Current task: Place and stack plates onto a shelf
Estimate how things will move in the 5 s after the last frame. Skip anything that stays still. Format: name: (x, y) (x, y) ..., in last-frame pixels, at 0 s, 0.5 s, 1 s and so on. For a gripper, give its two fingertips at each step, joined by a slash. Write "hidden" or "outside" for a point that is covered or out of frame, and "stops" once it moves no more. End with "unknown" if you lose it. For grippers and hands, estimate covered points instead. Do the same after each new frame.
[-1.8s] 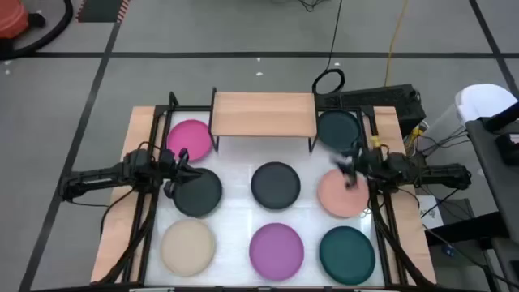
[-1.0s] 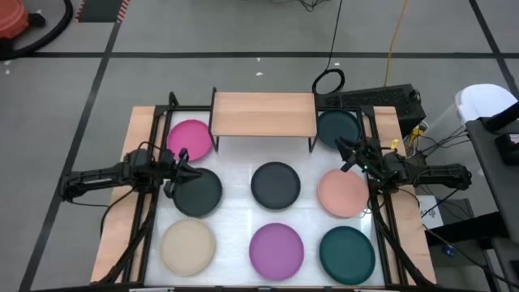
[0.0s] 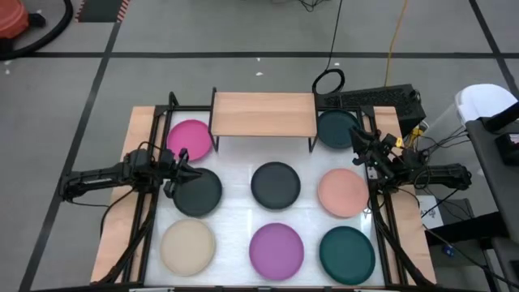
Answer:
purple plate: (277, 251) (277, 251) (277, 251) (277, 251) (277, 251) (277, 251) (277, 251) (277, 251) (277, 251) (278, 231) (281, 179)
robot's right gripper: (348, 130)/(350, 127) (346, 131)/(348, 128) (335, 144)/(336, 139) (307, 150)/(309, 144) (282, 163)/(283, 156) (265, 178)/(266, 171) (278, 196)/(278, 189) (287, 223)/(285, 215) (288, 235)/(288, 223) (288, 233)/(288, 232) (277, 193)/(277, 193)

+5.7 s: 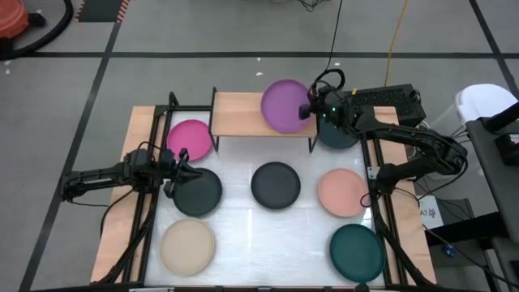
robot's left gripper: (202, 174)/(202, 176) (202, 174)/(202, 176) (202, 174)/(202, 176) (202, 174)/(202, 176) (202, 174)/(201, 175) (200, 167)/(199, 169) (195, 159)/(194, 161) (196, 140)/(196, 141) (205, 147)/(206, 148) (192, 139)/(193, 141) (191, 136)/(193, 138)
robot's right gripper: (306, 95)/(306, 95) (304, 99)/(308, 98) (294, 98)/(298, 94) (280, 147)/(280, 141) (278, 169)/(277, 162) (278, 164)/(278, 157) (278, 163)/(278, 156) (279, 162)/(279, 154) stops

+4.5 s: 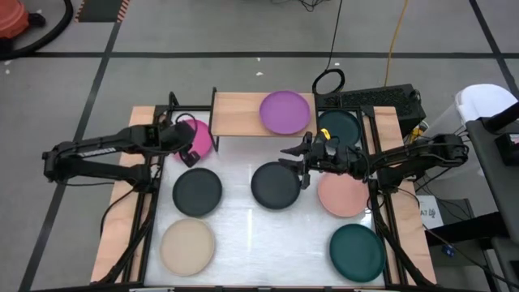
robot's left gripper: (192, 139)/(193, 141) (191, 136)/(193, 138) (197, 132)/(199, 134) (206, 124)/(208, 126) (213, 115)/(214, 116) (214, 113)/(215, 115) (215, 110)/(216, 112) (216, 105)/(217, 107) (212, 103)/(214, 105) (205, 114)/(207, 115) (206, 113)/(208, 114)

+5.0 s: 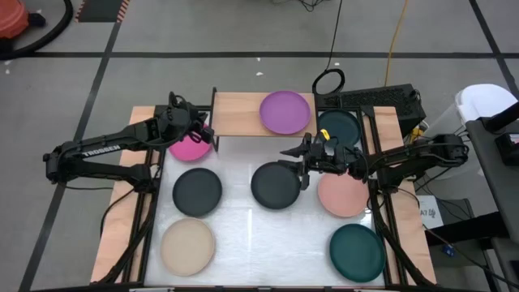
magenta plate: (190, 140) (190, 140) (190, 140) (190, 140) (191, 141) (192, 141) (191, 140) (191, 140) (184, 129) (172, 112) (198, 79)
robot's left gripper: (206, 113)/(208, 114) (210, 105)/(212, 106) (199, 116)/(200, 117) (186, 133)/(188, 134) (190, 142)/(192, 144) (192, 153)/(193, 154) (197, 157)/(199, 159) (193, 153)/(198, 158) (193, 154)/(195, 157) (186, 140)/(186, 140) (211, 105)/(211, 105)

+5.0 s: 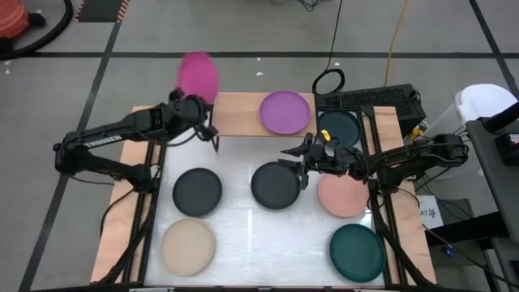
magenta plate: (198, 79) (258, 97) (286, 107) (287, 112) stops
robot's left gripper: (211, 105)/(211, 105) (261, 120)/(261, 120) (277, 127)/(276, 130) (269, 105)/(271, 116) (245, 129)/(249, 140) (237, 151)/(240, 161) stops
robot's right gripper: (278, 159)/(279, 152) (302, 187)/(298, 179) (312, 192)/(308, 183) (311, 185)/(308, 177) (301, 178)/(300, 171) (300, 166)/(303, 160) (317, 158)/(322, 154) (330, 154)/(335, 151) (326, 154)/(331, 150) (332, 150)/(337, 146) (332, 153)/(332, 153)

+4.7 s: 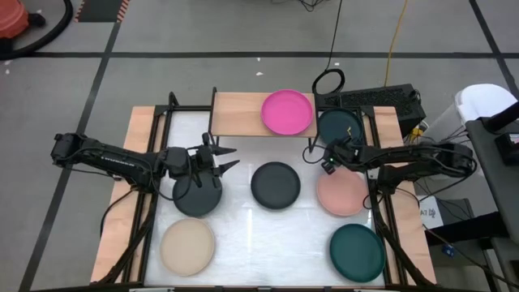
dark teal plate: (340, 127) (340, 127) (340, 127) (340, 127) (340, 126) (323, 104) (294, 92) (290, 106) (288, 111) stops
robot's left gripper: (237, 150)/(240, 161) (237, 150)/(240, 160) (237, 151)/(240, 162) (237, 151)/(240, 162) (237, 151)/(240, 162) (237, 152)/(240, 162) (237, 154)/(240, 164) (237, 154)/(240, 165) (236, 163)/(237, 173) (218, 181)/(220, 190) (216, 197)/(219, 206)
robot's right gripper: (336, 153)/(337, 152) (321, 151)/(321, 151) (329, 147)/(331, 144) (331, 148)/(338, 142) (333, 145)/(333, 145) (325, 109)/(325, 109) (285, 111)/(285, 111) (279, 124)/(281, 121) (281, 126)/(285, 118) (278, 139)/(282, 132) (290, 139)/(293, 132)

